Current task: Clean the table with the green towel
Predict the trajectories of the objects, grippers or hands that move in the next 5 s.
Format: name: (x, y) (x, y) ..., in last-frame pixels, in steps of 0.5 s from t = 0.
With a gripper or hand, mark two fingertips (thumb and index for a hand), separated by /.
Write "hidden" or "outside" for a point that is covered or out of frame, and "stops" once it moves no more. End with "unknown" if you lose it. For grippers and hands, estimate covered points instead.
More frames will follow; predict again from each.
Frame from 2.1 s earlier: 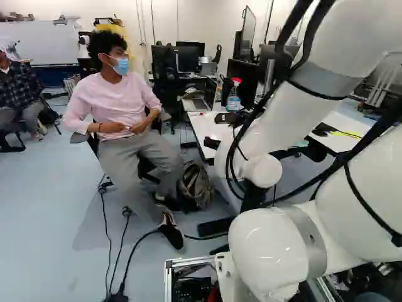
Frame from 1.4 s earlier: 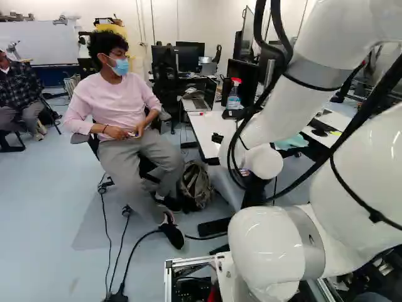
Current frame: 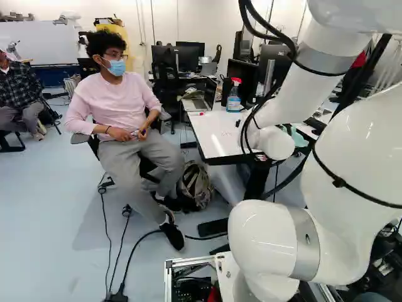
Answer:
human hand on the left: (131, 132)/(133, 138) (131, 133)/(133, 138) (136, 128)/(140, 132) (134, 129)/(137, 134) (133, 128)/(136, 133) stops
robot's right gripper: (241, 122)/(268, 125) (249, 123)/(276, 127) (257, 124)/(285, 129) (265, 125)/(292, 131) (266, 126)/(292, 132) (269, 130)/(295, 136) (270, 131)/(296, 137) (270, 132)/(296, 138) (274, 133)/(290, 137) (281, 135)/(283, 136) (278, 128)/(281, 129)

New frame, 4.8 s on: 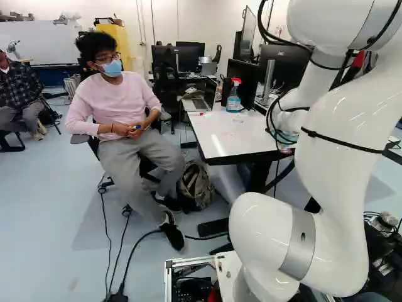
green towel: (288, 137) (282, 130) (274, 125) (266, 121) (262, 120) (258, 118) (256, 117) (256, 117) (256, 117) (252, 117) (245, 116)
robot's right gripper: (281, 132)/(283, 133) (274, 124)/(277, 125) (267, 120)/(270, 121) (259, 117)/(261, 117) (254, 116)/(256, 116) (251, 115)/(253, 116) (250, 116)/(252, 116) (249, 117)/(252, 117) (249, 119)/(251, 119) (247, 119)/(249, 119) (239, 118)/(241, 118)

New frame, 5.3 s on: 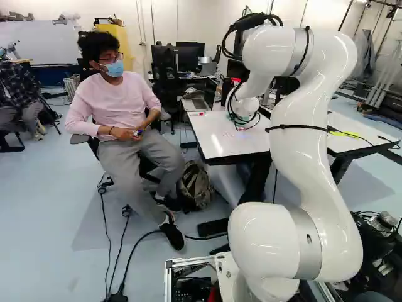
green towel: (240, 116) (244, 117) (247, 119) (250, 118) (247, 117) (239, 115) (237, 117) (244, 119) (249, 120) (252, 119) (254, 118)
robot's right gripper: (234, 117)/(236, 117) (232, 119)/(234, 119) (239, 121)/(241, 121) (246, 120)/(248, 121) (242, 118)/(244, 118) (234, 117)/(236, 117) (231, 119)/(233, 119) (238, 121)/(240, 121) (245, 121)/(247, 122) (246, 118)/(248, 118) (251, 115)/(253, 115)

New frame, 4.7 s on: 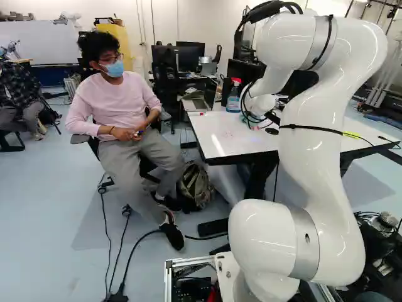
green towel: (254, 118) (254, 118) (253, 118) (251, 120) (248, 123) (247, 125) (244, 126) (243, 128) stops
robot's right gripper: (248, 115)/(251, 116) (251, 115)/(253, 115) (251, 115)/(253, 115) (247, 117)/(250, 117) (246, 121)/(248, 121) (245, 124)/(248, 124) (241, 124)/(244, 124) (240, 126)/(243, 126) stops

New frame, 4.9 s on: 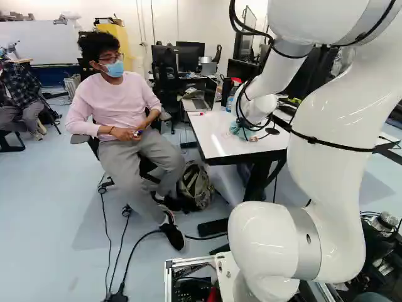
green towel: (242, 130) (243, 131) (243, 131) (241, 130) (238, 129) (230, 129) (225, 132) (228, 135) (234, 136) (238, 133) (241, 131)
robot's right gripper: (240, 129)/(242, 129) (240, 131)/(242, 131) (240, 131)/(242, 131) (240, 131)/(242, 131) (235, 129)/(237, 129) (227, 129)/(229, 129) (220, 131)/(223, 131) (224, 136)/(226, 135) (233, 137)/(236, 137) (241, 136)/(244, 136) (238, 132)/(241, 132)

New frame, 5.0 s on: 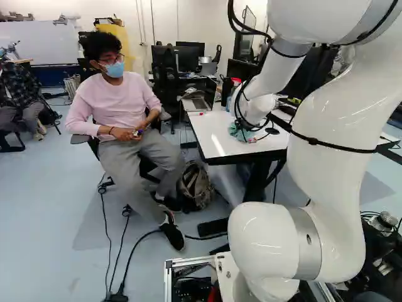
green towel: (241, 131) (233, 129) (225, 130) (230, 133) (239, 135) (245, 134) (249, 132) (251, 131) stops
robot's right gripper: (238, 132)/(241, 132) (229, 129)/(232, 129) (222, 130)/(224, 130) (228, 133)/(230, 133) (237, 136)/(240, 136) (244, 134)/(247, 134) (245, 133)/(247, 133) (248, 131)/(250, 131) (249, 127)/(251, 127) (249, 129)/(252, 129) (252, 129)/(254, 129)

